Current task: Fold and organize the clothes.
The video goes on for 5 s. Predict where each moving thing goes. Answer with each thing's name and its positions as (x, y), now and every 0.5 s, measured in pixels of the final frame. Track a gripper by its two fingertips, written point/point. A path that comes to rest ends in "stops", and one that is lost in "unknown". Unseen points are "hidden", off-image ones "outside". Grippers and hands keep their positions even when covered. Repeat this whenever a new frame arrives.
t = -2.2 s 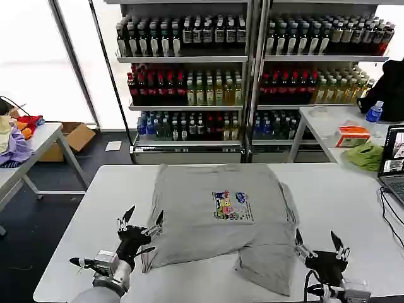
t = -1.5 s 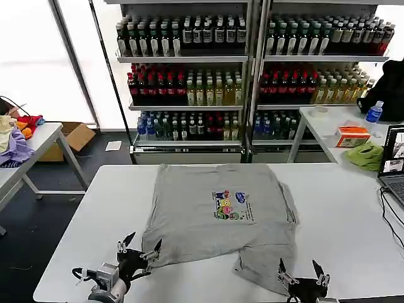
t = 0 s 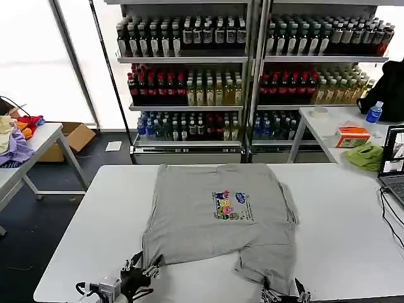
gray printed shirt: (222, 218) (222, 216) (222, 214) (222, 205) (221, 197) (219, 193) stops
robot's left gripper: (154, 256)/(154, 256) (157, 262)/(157, 262) (158, 252)/(158, 252) (161, 219)/(161, 219) (163, 197)/(163, 197) (154, 187)/(173, 188) (147, 186)/(167, 186) (145, 192)/(165, 194) (144, 202)/(165, 204) (146, 204)/(167, 206) (157, 210)/(157, 210)
robot's right gripper: (279, 279)/(279, 279) (280, 276)/(280, 276) (281, 254)/(281, 254) (289, 211)/(289, 211) (279, 192)/(279, 192) (262, 182)/(284, 181) (266, 177)/(288, 177) (279, 193)/(302, 194) (286, 206)/(309, 208) (281, 212)/(303, 213) (289, 217)/(289, 217)

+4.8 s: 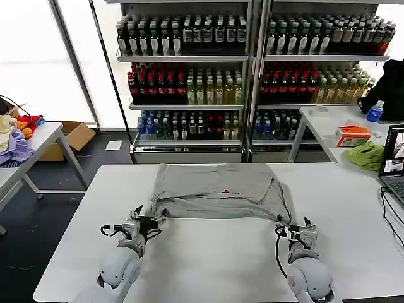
gray printed shirt: (219, 191) (219, 192) (221, 196) (223, 205) (223, 220) (225, 232) stops
robot's left gripper: (153, 206)/(161, 207) (159, 215)/(159, 215) (159, 219)/(159, 219) (155, 227)/(156, 227) (151, 243)/(152, 243) (142, 258)/(162, 262) (142, 255)/(167, 260) (141, 211)/(166, 214) (147, 183)/(169, 186) (149, 189)/(169, 191) (148, 196)/(167, 198)
robot's right gripper: (285, 214)/(296, 215) (289, 219)/(289, 219) (291, 221)/(291, 221) (296, 226)/(296, 226) (303, 250)/(303, 250) (293, 262)/(321, 265) (303, 255)/(331, 259) (300, 203)/(327, 207) (277, 165)/(300, 165) (264, 159)/(284, 159) (255, 168)/(274, 168)

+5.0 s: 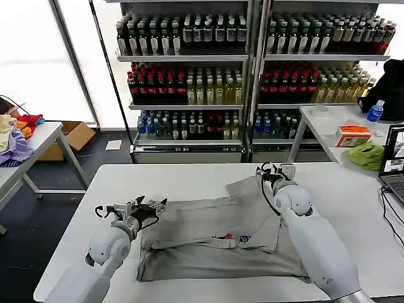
gray printed shirt: (225, 235) (225, 235) (225, 235) (225, 235) (225, 235) (225, 232) (225, 234) (224, 246) (224, 249) stops
robot's left gripper: (148, 196)/(167, 198) (145, 200)/(164, 202) (155, 203)/(155, 203) (158, 207)/(158, 207) (158, 204)/(158, 204) (156, 192)/(156, 192) (155, 203)/(155, 203) (155, 226)/(155, 226) (144, 235)/(165, 242) (145, 230)/(166, 237) (137, 225)/(160, 228)
robot's right gripper: (255, 168)/(274, 168) (248, 175)/(266, 174) (250, 182)/(260, 181) (256, 185)/(256, 185) (257, 183)/(257, 183) (263, 168)/(263, 168) (272, 188)/(272, 188) (288, 220)/(288, 220) (287, 235)/(291, 235) (285, 241)/(310, 242) (303, 225)/(331, 228)

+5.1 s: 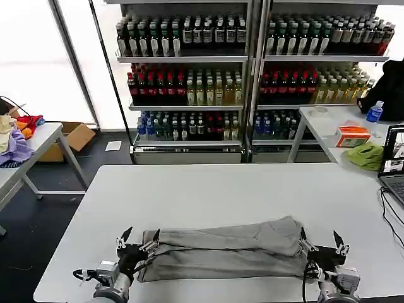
gray printed shirt: (225, 251) (225, 251) (225, 251) (197, 247) (163, 241) (128, 235) (138, 237) (148, 237) (150, 238) stops
robot's left gripper: (137, 227)/(159, 229) (139, 237)/(162, 237) (154, 243)/(154, 243) (155, 243)/(155, 243) (107, 221)/(107, 221) (52, 199)/(52, 199) (108, 207)/(108, 207) (154, 213)/(154, 213) (164, 216)/(185, 221) (188, 220)/(208, 221) (135, 197)/(157, 196)
robot's right gripper: (305, 223)/(332, 226) (306, 218)/(334, 222) (303, 215)/(331, 218) (304, 214)/(332, 217) (303, 210)/(331, 214) (303, 211)/(330, 214) (306, 212)/(334, 217) (309, 217)/(337, 221) (308, 221)/(336, 226) (306, 220)/(334, 224) (301, 218)/(328, 221)

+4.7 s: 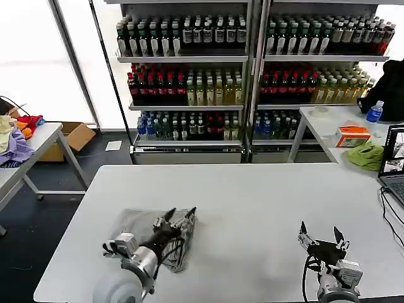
gray printed shirt: (151, 238) (151, 238) (151, 238) (152, 238) (141, 234) (118, 225) (109, 218) (155, 218) (175, 220) (184, 223) (193, 227)
robot's left gripper: (178, 209)/(198, 208) (120, 199)/(142, 198) (112, 216)/(134, 215) (127, 226)/(127, 226) (126, 226)/(126, 226) (67, 206)/(67, 206) (93, 200)/(93, 200) (180, 203)/(180, 203) (197, 203)/(218, 204) (188, 197)/(208, 196) (156, 197)/(177, 196)
robot's right gripper: (303, 219)/(331, 223) (300, 218)/(327, 221) (300, 217)/(328, 221) (301, 217)/(328, 220) (302, 215)/(329, 218) (297, 213)/(324, 216) (301, 216)/(328, 219) (303, 221)/(330, 225) (297, 222)/(324, 226) (275, 222)/(299, 226) (232, 218)/(250, 221)

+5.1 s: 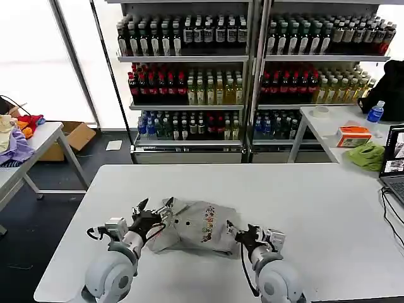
gray printed shirt: (194, 227) (203, 226) (212, 224) (239, 215) stops
robot's left gripper: (152, 198)/(174, 197) (144, 200)/(165, 198) (141, 199)/(163, 197) (143, 201)/(164, 199) (145, 205)/(166, 203) (146, 209)/(167, 207) (146, 210)/(167, 208) (142, 206)/(164, 204) (135, 198)/(158, 197) stops
robot's right gripper: (230, 219)/(242, 221) (226, 225)/(226, 225) (243, 215)/(243, 215) (260, 204)/(280, 204) (259, 208)/(280, 205) (251, 220)/(271, 219) (254, 228)/(274, 229) (274, 208)/(297, 209) (329, 194)/(357, 198) (336, 196)/(366, 200) (334, 198)/(363, 203)

